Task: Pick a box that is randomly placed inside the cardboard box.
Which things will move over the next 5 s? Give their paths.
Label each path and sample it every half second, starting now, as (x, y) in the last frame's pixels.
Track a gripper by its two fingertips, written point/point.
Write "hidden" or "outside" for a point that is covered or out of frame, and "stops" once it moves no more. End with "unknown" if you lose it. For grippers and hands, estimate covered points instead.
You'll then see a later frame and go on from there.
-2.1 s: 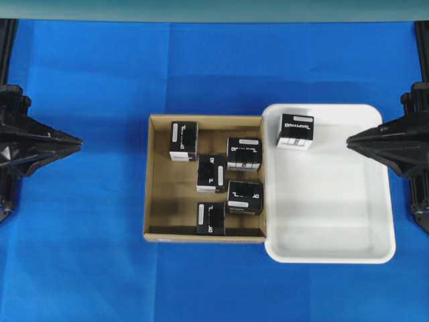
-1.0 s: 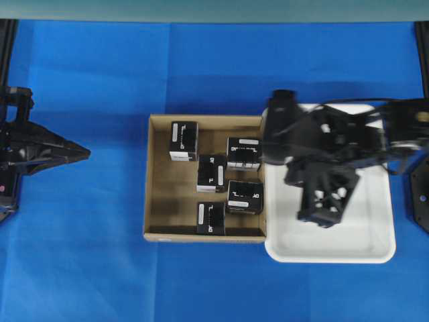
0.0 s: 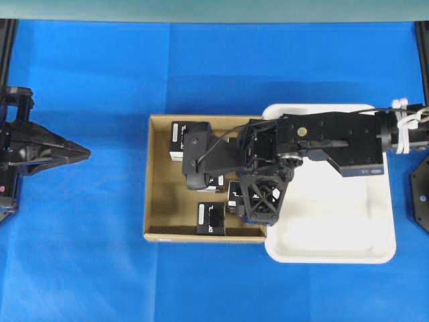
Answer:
small black Dynamixel box: (245, 197) (245, 197) (245, 197) (244, 192) (243, 185) (313, 127) (355, 122) (349, 127) (342, 132) (338, 135) (339, 135)
robot's right gripper: (244, 209)/(243, 162) (243, 211)/(242, 166) (241, 213)/(240, 170) (241, 210)/(241, 177) (240, 200)/(240, 172) (309, 145)/(311, 115) (355, 132)/(355, 103) (346, 142)/(346, 115) (338, 148)/(337, 123) (335, 154)/(335, 114) (331, 140)/(338, 96)

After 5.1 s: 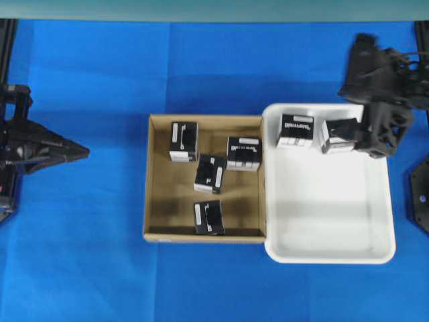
robot's left gripper: (88, 152)/(88, 152) (85, 150)/(85, 150) (80, 146)/(80, 146) (78, 147)/(78, 147) (71, 144)/(71, 145) stops
robot's right gripper: (332, 134)/(340, 88) (363, 159)/(364, 101) (373, 180)/(365, 117) (377, 178)/(369, 114) (376, 178)/(369, 114) (376, 179)/(368, 115) stops

